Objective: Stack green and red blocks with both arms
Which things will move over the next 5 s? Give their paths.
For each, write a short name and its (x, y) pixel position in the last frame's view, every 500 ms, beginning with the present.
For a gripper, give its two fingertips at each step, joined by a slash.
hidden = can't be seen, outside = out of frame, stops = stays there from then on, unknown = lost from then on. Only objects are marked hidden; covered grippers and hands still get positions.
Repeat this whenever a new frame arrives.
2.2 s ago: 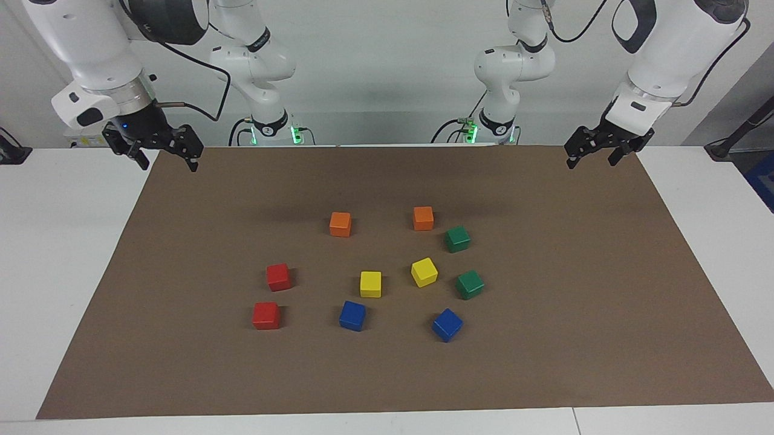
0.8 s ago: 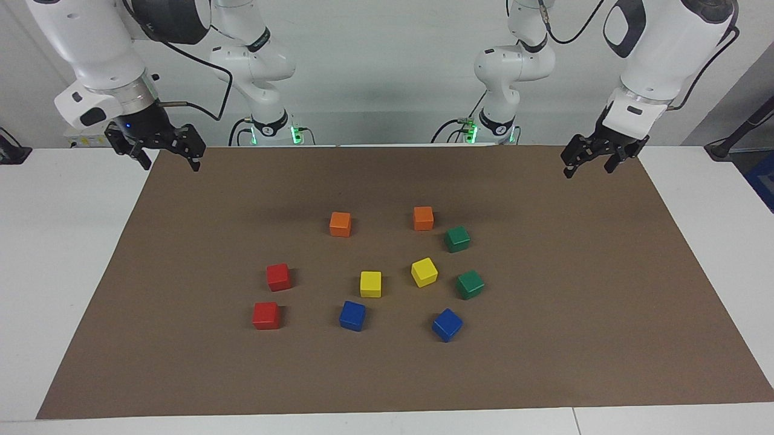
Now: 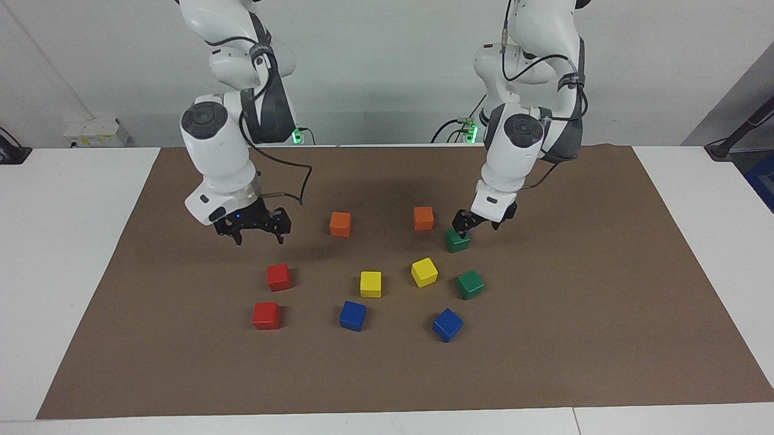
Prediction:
red block: (278, 277) (278, 277) (278, 277) (278, 277) (277, 276) (243, 280) (221, 290) (219, 296) (218, 297) hidden hidden
green block: (457, 238) (457, 238) (460, 238) (480, 238) (544, 246) (572, 259) stops
robot's left gripper: (459, 240)/(488, 231) (446, 248)/(473, 237) (448, 249)/(472, 239) (475, 247)/(491, 241) (560, 253)/(578, 250) (565, 266)/(582, 264) (569, 268)/(586, 266) (566, 270)/(596, 266) (502, 272)/(531, 258) (476, 294)/(501, 275) (470, 299)/(494, 280)
robot's right gripper: (247, 256)/(284, 255) (253, 273)/(289, 272) (257, 276)/(291, 273) (261, 273)/(292, 269) (270, 273)/(289, 270) (228, 274)/(248, 273) (213, 289)/(233, 288) (204, 289)/(234, 288) (222, 287)/(261, 287) (236, 308)/(274, 309) (242, 316)/(279, 317)

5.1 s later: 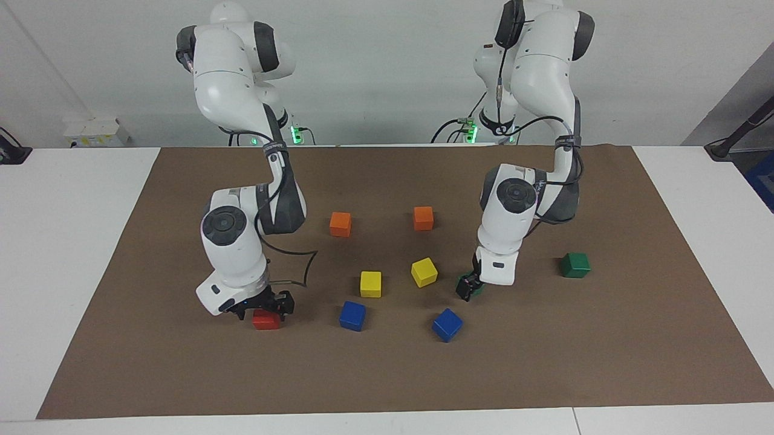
red block: (266, 315) (265, 315) (259, 312) (231, 296) (209, 291) stops
green block: (469, 284) (469, 284) (471, 285) (483, 281) (530, 264) (577, 250) (587, 251) (588, 253) stops
robot's left gripper: (469, 298)/(493, 280) (464, 297)/(489, 280) (464, 296)/(483, 283) (476, 291)/(491, 281) (549, 261)/(569, 256) (579, 253)/(598, 250) (579, 255)/(600, 254) (576, 259)/(595, 258) (575, 260)/(594, 259) (575, 260)/(594, 260) (567, 259)/(601, 258)
robot's right gripper: (243, 317)/(280, 318) (248, 321)/(276, 322) (252, 320)/(273, 321) (219, 300)/(242, 301) (198, 299)/(220, 298) (202, 300)/(225, 298) (202, 297)/(225, 296) (196, 294)/(231, 292) (189, 288)/(229, 285) (164, 228)/(208, 226) (158, 173)/(202, 172)

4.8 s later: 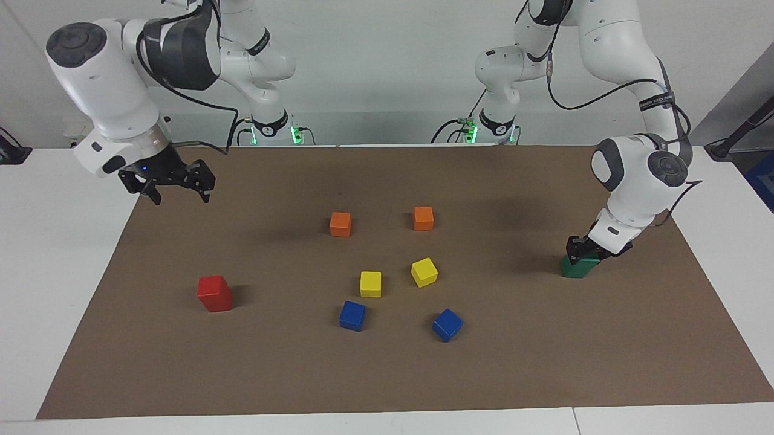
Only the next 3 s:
robot's left gripper: (571, 260)/(597, 259) (572, 249)/(606, 248) (585, 193)/(624, 192) (570, 181)/(607, 179) (574, 183)/(610, 181) (573, 182)/(610, 179) (578, 174)/(616, 171)
robot's right gripper: (158, 190)/(203, 188) (156, 164)/(201, 163) (154, 150)/(199, 149) stops

